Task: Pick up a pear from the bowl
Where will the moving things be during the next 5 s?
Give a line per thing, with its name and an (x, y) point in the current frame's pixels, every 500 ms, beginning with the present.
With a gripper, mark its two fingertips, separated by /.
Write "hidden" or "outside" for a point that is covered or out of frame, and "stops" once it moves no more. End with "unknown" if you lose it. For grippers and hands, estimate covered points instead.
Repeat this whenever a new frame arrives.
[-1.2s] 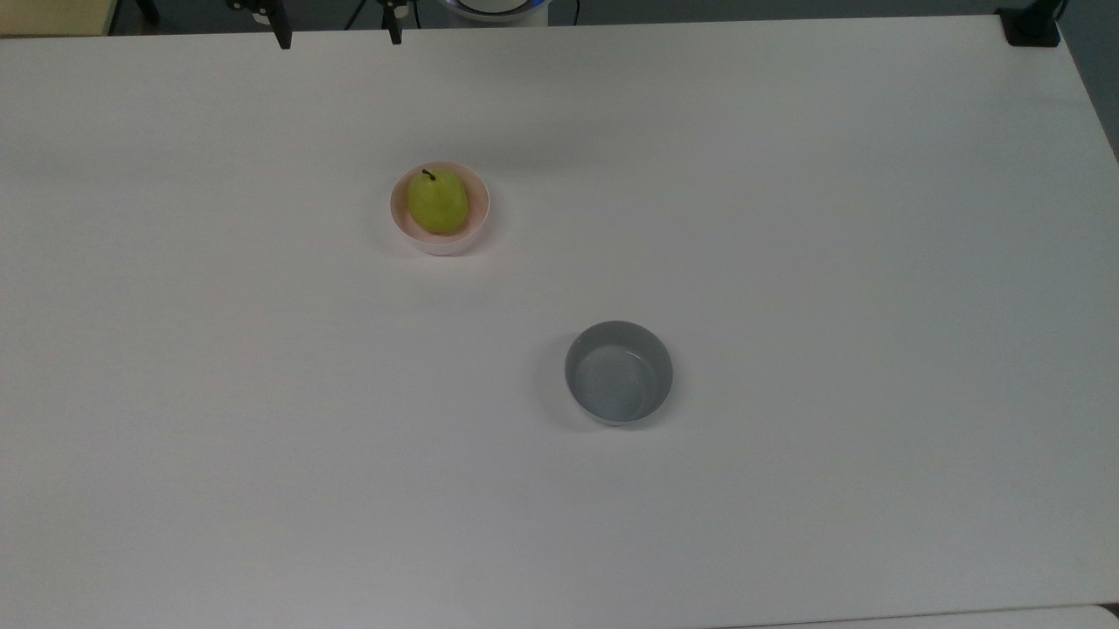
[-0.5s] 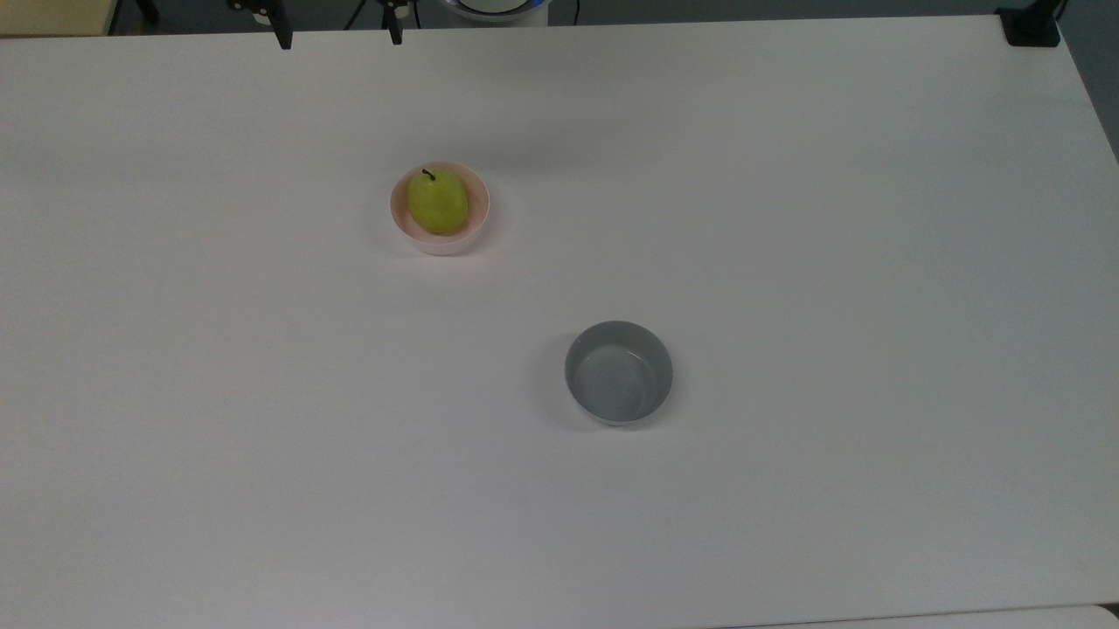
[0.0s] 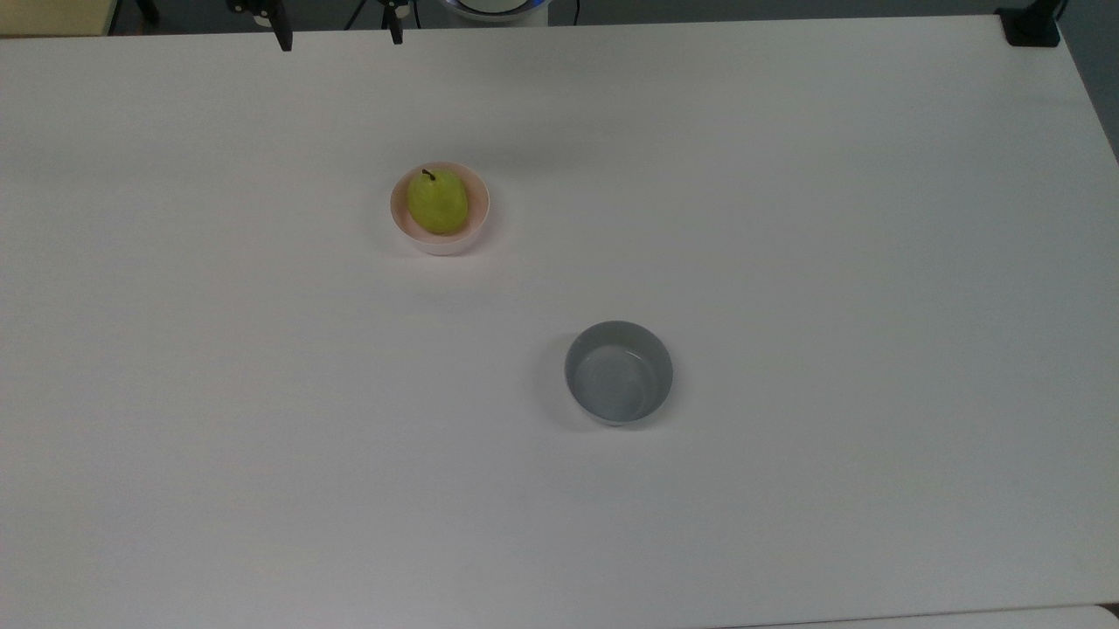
green pear: (439, 201) (439, 201) (439, 201) (439, 201) (439, 201) (442, 201) (442, 198) (430, 184) (377, 138) (279, 81) (178, 53)
gripper: (281, 28)/(387, 22) (291, 69)/(390, 40) (346, 151)/(431, 122) (383, 177)/(459, 149) (400, 197)/(471, 168) (422, 212)/(469, 192) (421, 212)/(467, 193) (409, 196)/(458, 177) (346, 135)/(405, 122) (220, 53)/(285, 44) (128, 27)/(190, 18)

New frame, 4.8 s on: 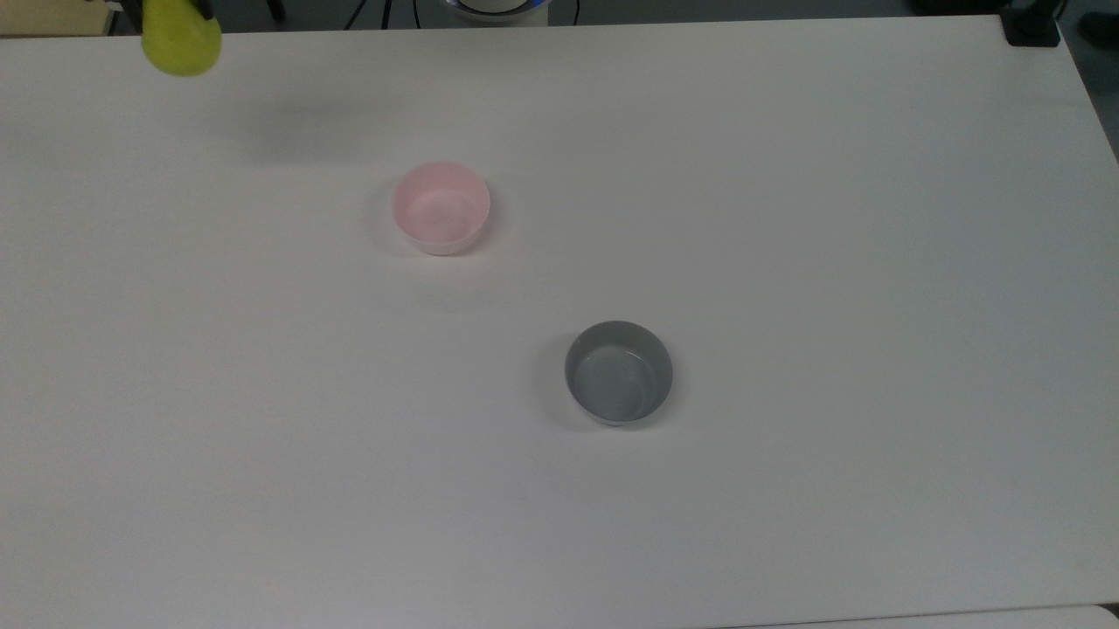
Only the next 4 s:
green pear: (180, 31) (173, 96) (181, 148) (186, 172) stops
gripper: (139, 16)/(202, 6) (138, 89)/(195, 81) (151, 153)/(204, 145) (158, 171)/(207, 165) (159, 172)/(210, 166) (117, 137)/(199, 128) (131, 11)/(228, 9) outside (306, 22)/(412, 23)

